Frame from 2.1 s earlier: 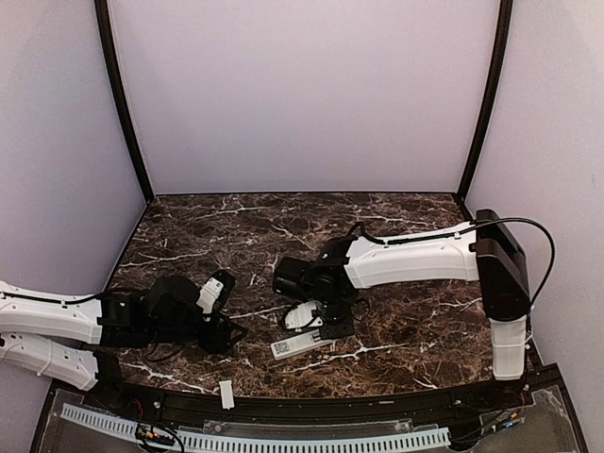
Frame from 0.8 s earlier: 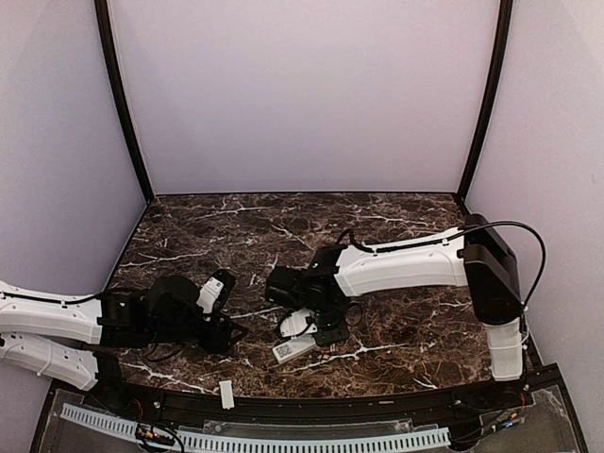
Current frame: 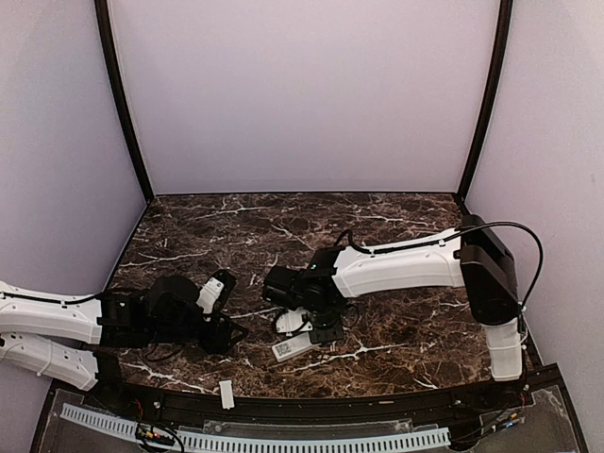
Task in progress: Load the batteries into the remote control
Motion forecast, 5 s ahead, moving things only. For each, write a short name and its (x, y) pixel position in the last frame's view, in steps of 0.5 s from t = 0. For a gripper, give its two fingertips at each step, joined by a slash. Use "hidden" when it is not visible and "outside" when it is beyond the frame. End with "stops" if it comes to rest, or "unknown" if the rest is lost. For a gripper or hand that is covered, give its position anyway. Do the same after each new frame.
robot's left gripper: (231, 321)/(247, 332) (231, 320)/(249, 334) (243, 337)/(254, 350) (254, 349)/(263, 362) (255, 353)/(262, 364) (263, 355)/(268, 362) (268, 355)/(271, 361) stops
robot's right gripper: (326, 331)/(325, 323) (324, 332)/(323, 319) (322, 294)/(330, 283) (328, 317)/(336, 312) (331, 323)/(338, 320) (329, 324)/(334, 322) (330, 325)/(333, 324) (328, 326)/(330, 325) (329, 327)/(330, 327) (329, 327)/(331, 326) (333, 322)/(339, 318)

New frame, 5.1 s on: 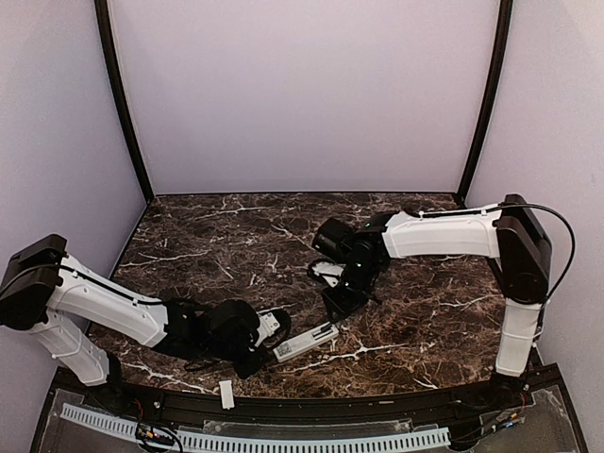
robot's left gripper: (268, 353)/(271, 358) (256, 333)/(263, 340) (260, 352)/(265, 359) (265, 354)/(269, 361) (268, 353)/(272, 360) (270, 353)/(274, 359) (271, 353)/(275, 359) (271, 353)/(275, 359) (273, 353)/(277, 359) (270, 351)/(275, 358) (254, 325)/(268, 343)
robot's right gripper: (331, 321)/(340, 315) (323, 306)/(326, 293) (334, 312)/(339, 308) (333, 321)/(337, 318) (333, 325)/(335, 324) (331, 326)/(331, 326) (330, 327)/(330, 327) (328, 327)/(328, 327) (327, 325)/(329, 324) (320, 314)/(327, 308) (321, 315)/(316, 299)

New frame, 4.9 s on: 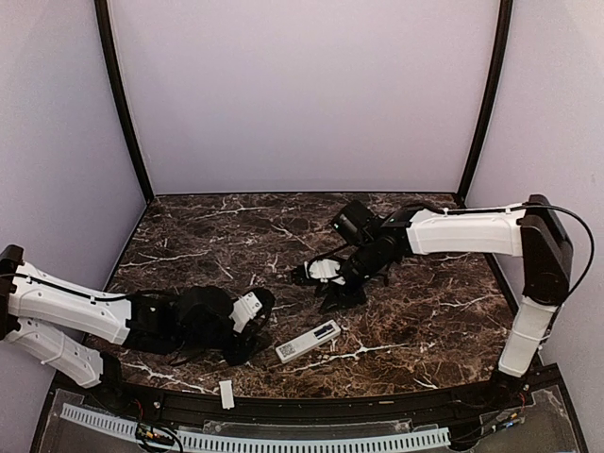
small battery: hidden hidden hidden hidden hidden hidden (364, 246) hidden hidden hidden (344, 226)
robot's left gripper: (257, 326)/(269, 343) (229, 309)/(254, 334) (228, 309)/(252, 331) (226, 308)/(250, 329) (226, 308)/(250, 329) (227, 308)/(250, 330) (229, 306)/(254, 329) (236, 306)/(262, 329) (237, 306)/(262, 329) (236, 303)/(262, 325) (261, 320)/(282, 351)
robot's right gripper: (321, 312)/(317, 297) (321, 331)/(315, 319) (323, 333)/(319, 326) (322, 333)/(320, 328) (323, 336)/(318, 327) (315, 320)/(311, 310) (349, 222)/(357, 217) (365, 247)/(374, 243) (366, 250)/(369, 249) (358, 250)/(359, 250) (349, 232)/(349, 230)

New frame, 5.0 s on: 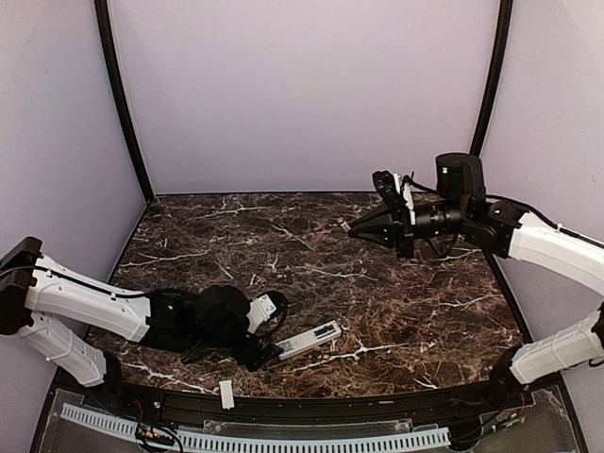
white remote control: (308, 340) (308, 340) (308, 340) (309, 333) (310, 314) (311, 340) (315, 364) stops
small battery: (325, 332) (325, 332) (325, 333) (326, 327) (329, 311) (330, 340) (333, 366) stops
small battery: (344, 226) (348, 227) (348, 232) (349, 231) (350, 230) (349, 233) (346, 240) (343, 241) (343, 242) (341, 242) (320, 266)
robot's left gripper: (261, 320)/(282, 351) (283, 332)/(298, 363) (292, 342)/(298, 357) (289, 329)/(294, 343) (289, 304)/(292, 321) (289, 338)/(289, 354) (298, 359)/(297, 374) (298, 363)/(297, 378) (295, 354)/(294, 387) (300, 312)/(307, 352) (283, 263)/(300, 282)
robot's right gripper: (349, 232)/(349, 230) (353, 235)/(353, 233) (353, 239)/(353, 237) (353, 239)/(353, 237) (354, 237)/(354, 235) (355, 240)/(355, 238) (352, 247)/(352, 246) (348, 244)/(349, 243) (348, 248)/(348, 246) (346, 249)/(346, 248) (323, 274)/(323, 272)

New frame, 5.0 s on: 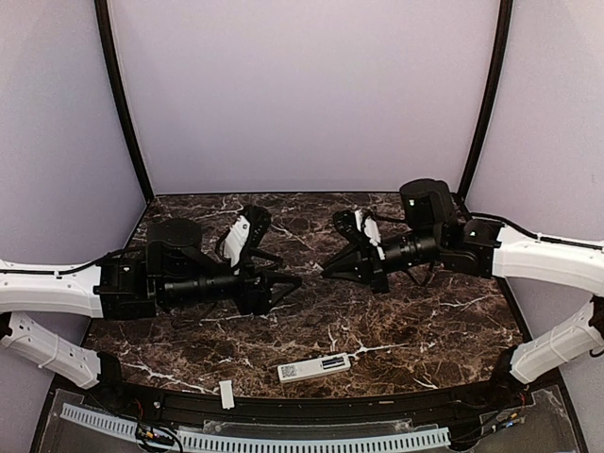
small battery: (318, 268) (311, 276) (311, 278) (318, 305) (326, 331) (323, 334) (323, 337) (324, 353) (324, 367) stops
robot's left gripper: (283, 262)/(300, 281) (291, 269)/(303, 281) (295, 272)/(305, 281) (282, 286)/(301, 314) (282, 362)/(288, 391) (281, 351)/(288, 377) (287, 339)/(292, 365) (279, 305)/(294, 335) (273, 308)/(291, 333) stops
robot's right gripper: (322, 274)/(322, 272) (317, 281)/(316, 279) (315, 283)/(315, 281) (325, 308)/(324, 306) (334, 336)/(334, 335) (329, 339)/(329, 338) (328, 338)/(329, 337) (331, 362)/(331, 361) (331, 373)/(332, 372) (329, 375)/(330, 374) (329, 378)/(332, 373)

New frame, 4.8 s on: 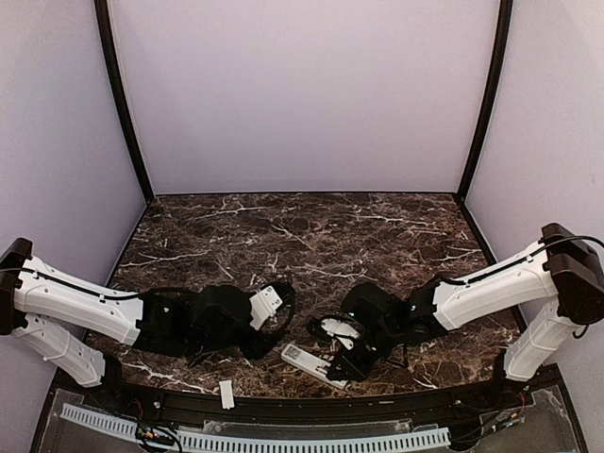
white remote control: (316, 366) (315, 366) (315, 366) (315, 366) (315, 366) (315, 366) (313, 359) (309, 345) stops
small battery: hidden (331, 375) (331, 375) (331, 375) (331, 375) (332, 372) (332, 360) (329, 342) (329, 339) (329, 339) hidden
small battery: (325, 371) (327, 370) (330, 371) (331, 371) (331, 371) (332, 369) (332, 356) (328, 338) (328, 336) (328, 336) hidden
robot's left gripper: (270, 307)/(288, 332) (269, 309)/(287, 334) (266, 310)/(283, 335) (274, 325)/(284, 360) (296, 337)/(293, 372) (293, 350)/(291, 370) (286, 352)/(287, 367) (282, 343)/(287, 357) (287, 338)/(298, 359) (283, 345)/(293, 363) (285, 348)/(293, 364)
robot's right gripper: (329, 377)/(331, 373) (327, 375)/(331, 369) (321, 366)/(323, 362) (323, 357)/(327, 354) (333, 347)/(341, 344) (336, 339)/(345, 336) (343, 329)/(354, 327) (341, 302)/(371, 302) (337, 320)/(367, 315) (324, 334)/(353, 328) (319, 338)/(347, 332)

